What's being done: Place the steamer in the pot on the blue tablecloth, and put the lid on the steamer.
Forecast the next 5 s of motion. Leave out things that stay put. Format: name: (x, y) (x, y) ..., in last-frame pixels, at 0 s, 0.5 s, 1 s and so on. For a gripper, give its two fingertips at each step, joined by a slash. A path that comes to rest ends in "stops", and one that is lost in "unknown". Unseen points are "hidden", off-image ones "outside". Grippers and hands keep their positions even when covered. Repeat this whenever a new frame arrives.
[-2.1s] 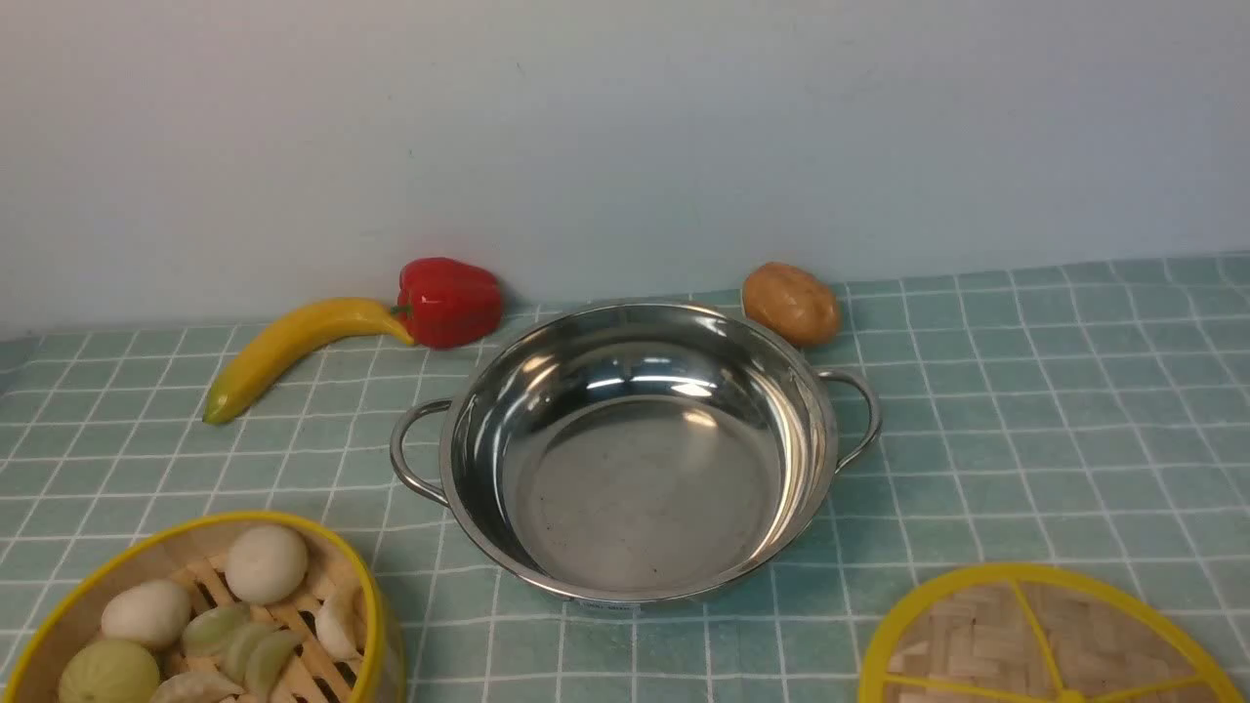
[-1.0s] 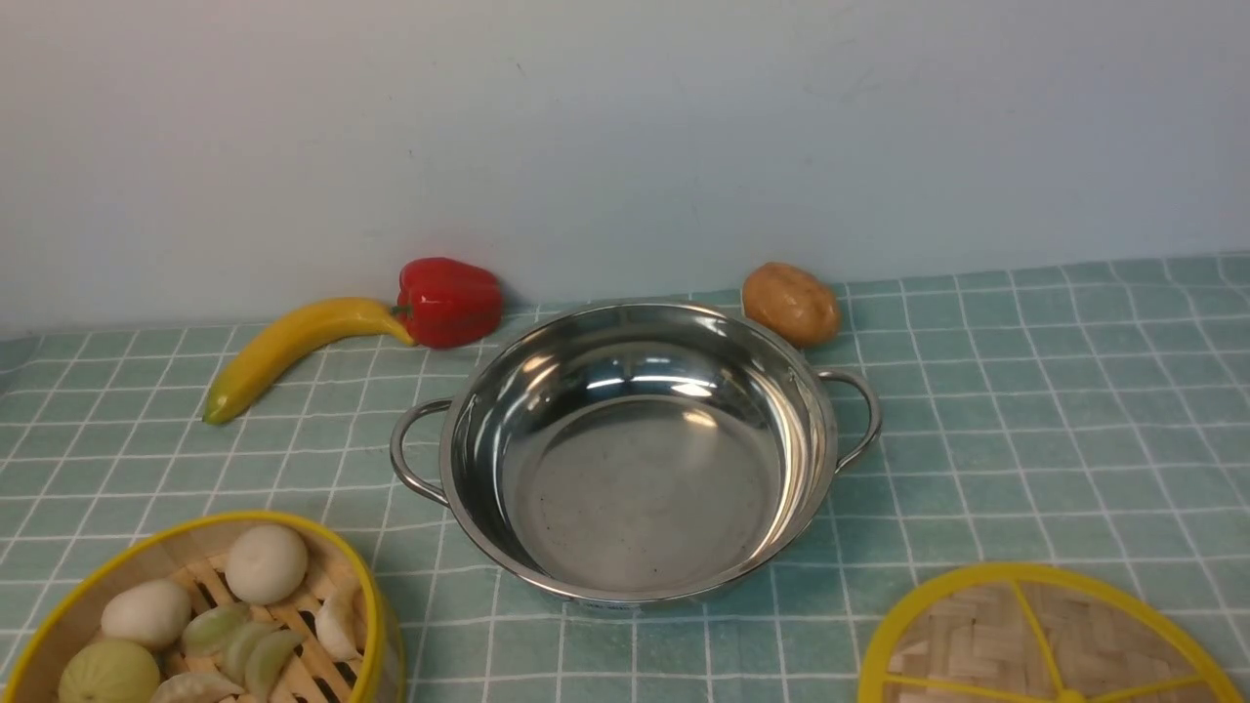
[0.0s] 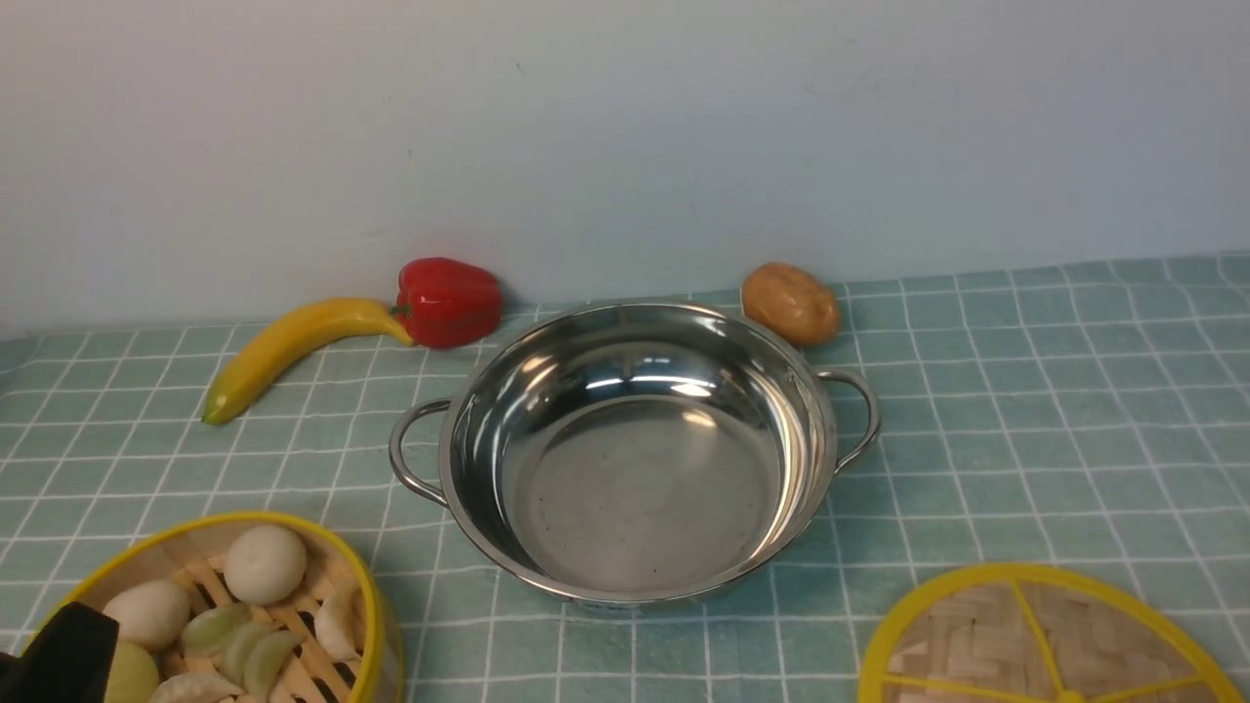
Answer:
yellow-rimmed bamboo steamer with food: (203, 658) (203, 658) (203, 658) (203, 658) (203, 658) (203, 658) (213, 578) (229, 444) (373, 357) (599, 365) (632, 411)
robot's left gripper: (19, 661)/(84, 621) (197, 653)/(272, 669) (168, 675)/(235, 690) outside outside outside outside (283, 538)/(291, 542) (496, 443)/(501, 449) (660, 476)/(662, 484) (666, 523)/(668, 531)

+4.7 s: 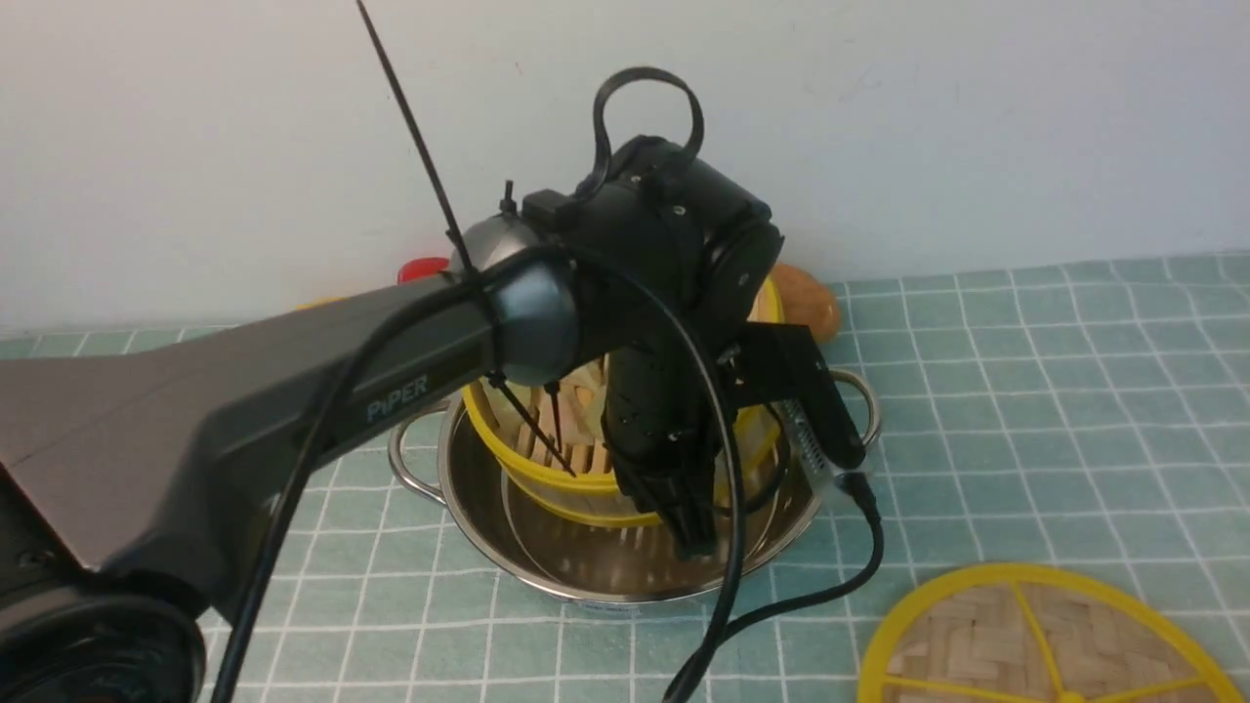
yellow-rimmed bamboo steamer with food: (623, 383) (639, 430) (643, 441) stops
robot's left gripper: (656, 486)/(658, 494) (670, 531)/(672, 539) (669, 527)/(677, 547) (642, 456)/(675, 523) (587, 299)/(640, 369) (511, 51)/(513, 51) (450, 0)/(453, 1) (65, 578)/(80, 580) outside outside outside

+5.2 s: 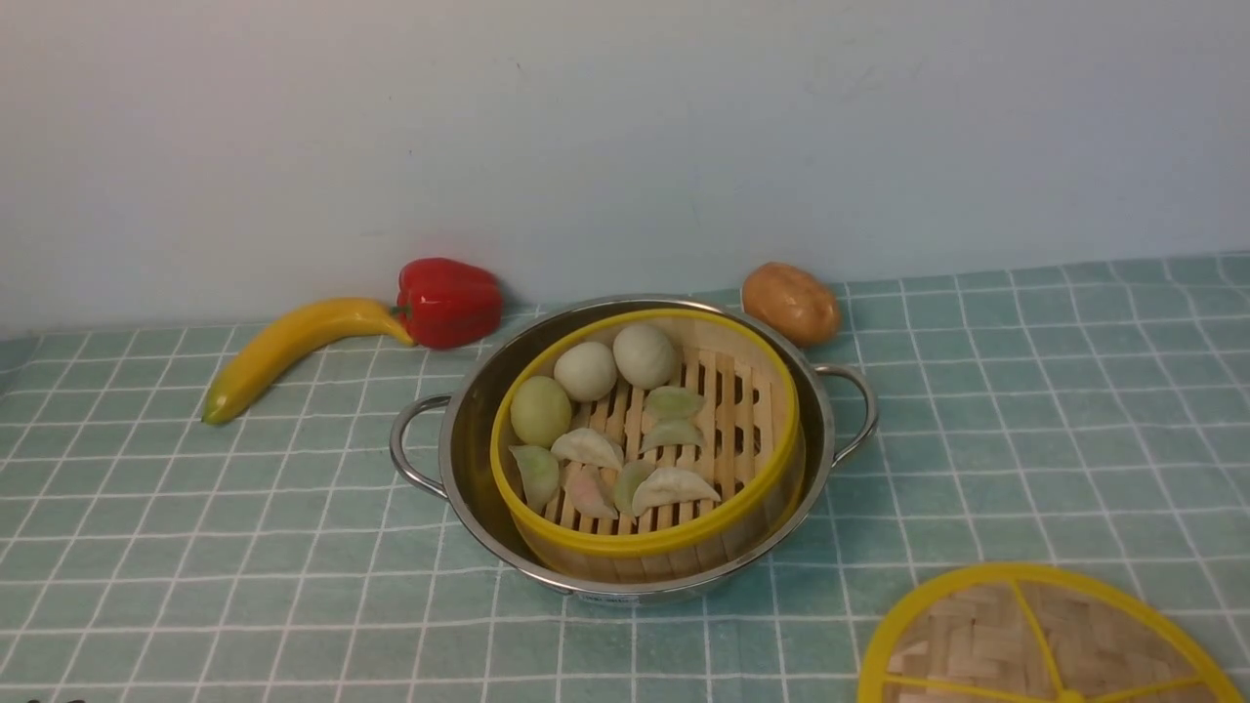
yellow-rimmed woven bamboo lid: (1059, 697) (1059, 697) (1059, 697) (1059, 697) (1059, 697) (1059, 697) (1059, 697) (1020, 510) (837, 351) (685, 357) (653, 376)
robot's right gripper: outside outside outside (1194, 657)/(1229, 647) (1076, 678)/(1104, 654) (1062, 701)/(1093, 678) outside (1051, 524)/(1077, 515) (836, 316)/(856, 301) (710, 329)/(726, 312) (678, 343)/(691, 324)

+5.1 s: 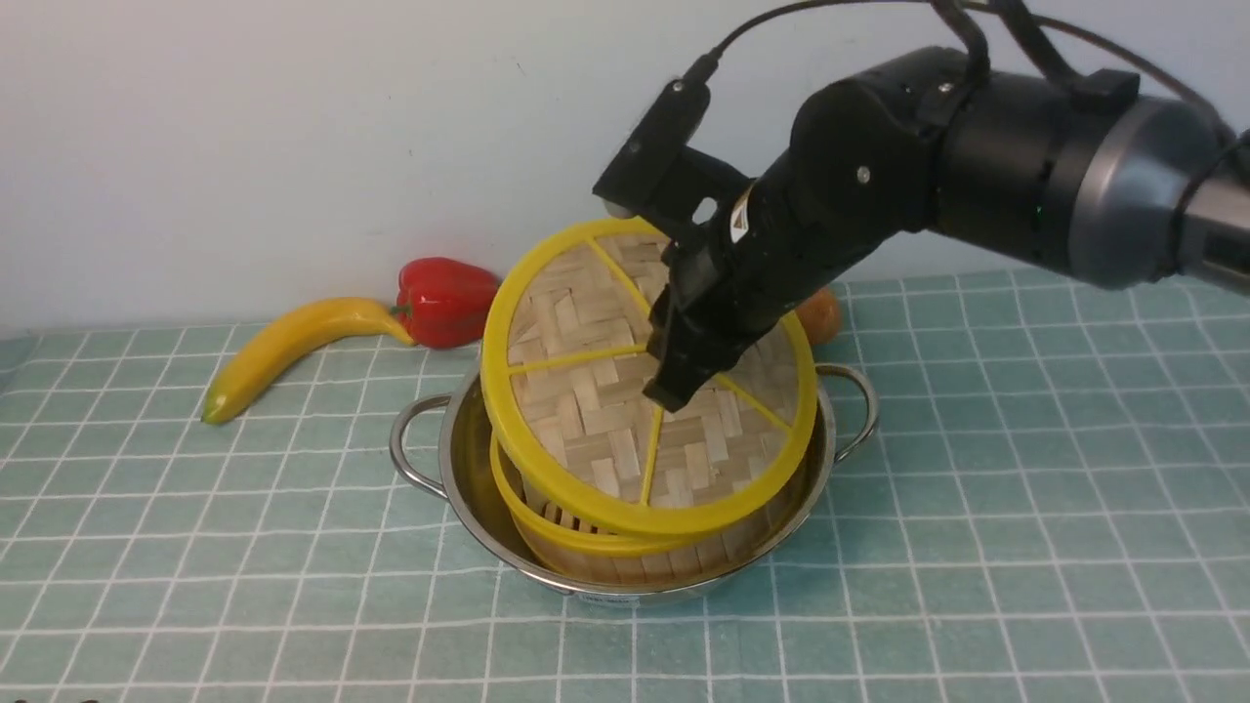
yellow-rimmed woven bamboo lid: (649, 379) (654, 370) (653, 376) (647, 399) (634, 423) (633, 396) (638, 389) (637, 382) (628, 377) (622, 377) (625, 401)
robot's right gripper: (665, 347)/(678, 328) (664, 341)/(676, 321) (653, 332)/(665, 312) (648, 362)/(659, 342) (620, 391)/(627, 369) (626, 366)/(637, 345) (635, 354)/(646, 333) (629, 346)/(639, 324) (616, 366)/(626, 345) (622, 298)/(634, 275) (624, 365)/(635, 343)

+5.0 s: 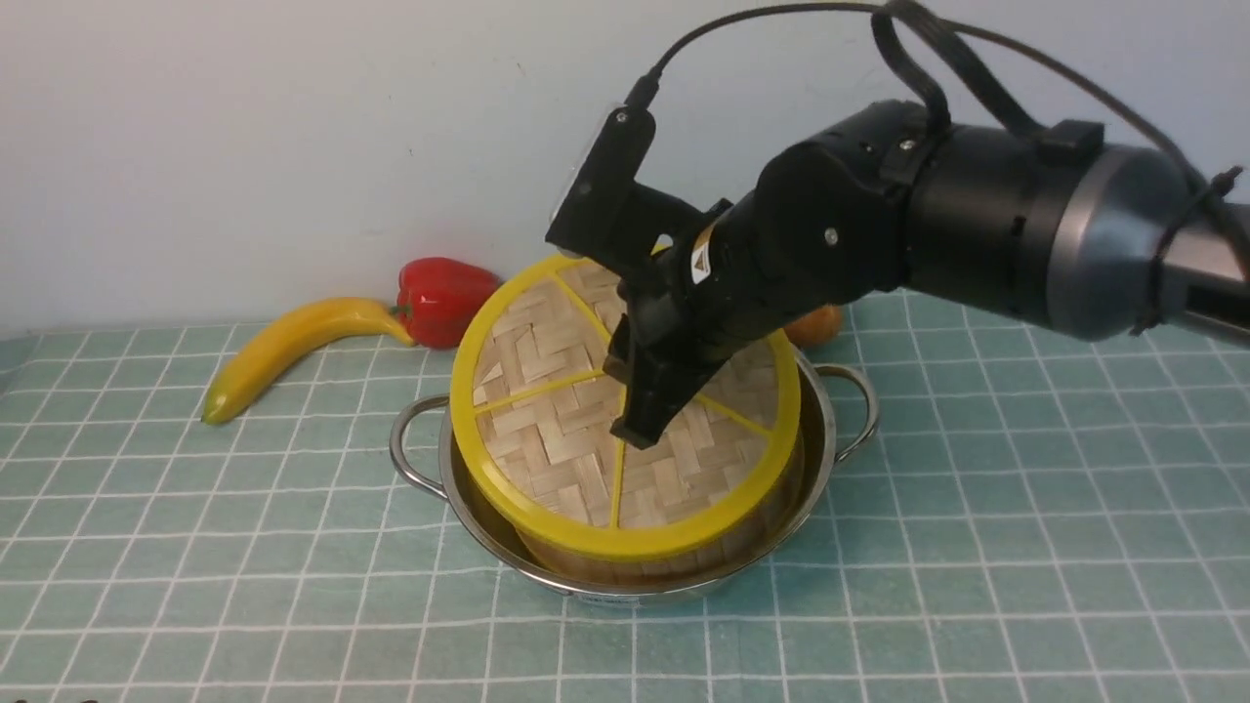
robot's right gripper: (621, 364)/(632, 342) (614, 355)/(624, 333) (625, 361)/(634, 339) (625, 371)/(635, 350) (615, 382)/(623, 361) (607, 359)/(654, 274) (668, 67)/(668, 67) (724, 97)/(727, 96) outside outside outside

